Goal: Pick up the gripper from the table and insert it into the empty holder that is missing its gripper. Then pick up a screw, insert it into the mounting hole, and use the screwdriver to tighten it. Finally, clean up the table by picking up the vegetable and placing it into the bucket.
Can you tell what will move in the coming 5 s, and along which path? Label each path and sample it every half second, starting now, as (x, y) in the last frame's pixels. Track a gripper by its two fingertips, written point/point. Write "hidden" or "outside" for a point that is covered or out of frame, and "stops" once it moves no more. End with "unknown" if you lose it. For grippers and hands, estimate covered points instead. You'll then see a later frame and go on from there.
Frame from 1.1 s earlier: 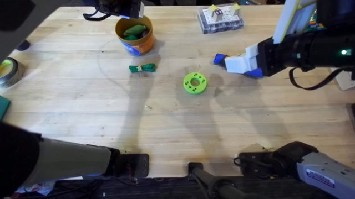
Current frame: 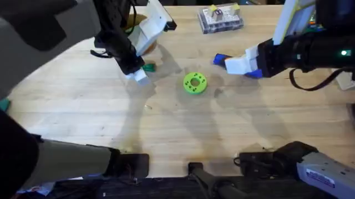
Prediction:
green toy vegetable bundle: (142, 68) (142, 68) (142, 68) (142, 65) (142, 48) (141, 31) (141, 25) (142, 27) stops
left gripper: (146, 81)/(139, 57) (148, 76)/(139, 56) (149, 80)/(140, 61) (144, 69)/(141, 61) (146, 50)/(140, 43) (147, 32)/(140, 25) (142, 26)/(125, 16) (134, 30)/(100, 14) (125, 33)/(76, 12) (124, 37)/(74, 17) (125, 41)/(78, 24)
right gripper: (225, 60)/(252, 50) (225, 60)/(252, 50) (225, 60)/(252, 50) (225, 60)/(252, 50) (226, 62)/(253, 51) (226, 63)/(253, 52) (229, 61)/(257, 51) (233, 59)/(263, 48) (237, 56)/(269, 45) (240, 57)/(272, 47) (243, 58)/(274, 50)

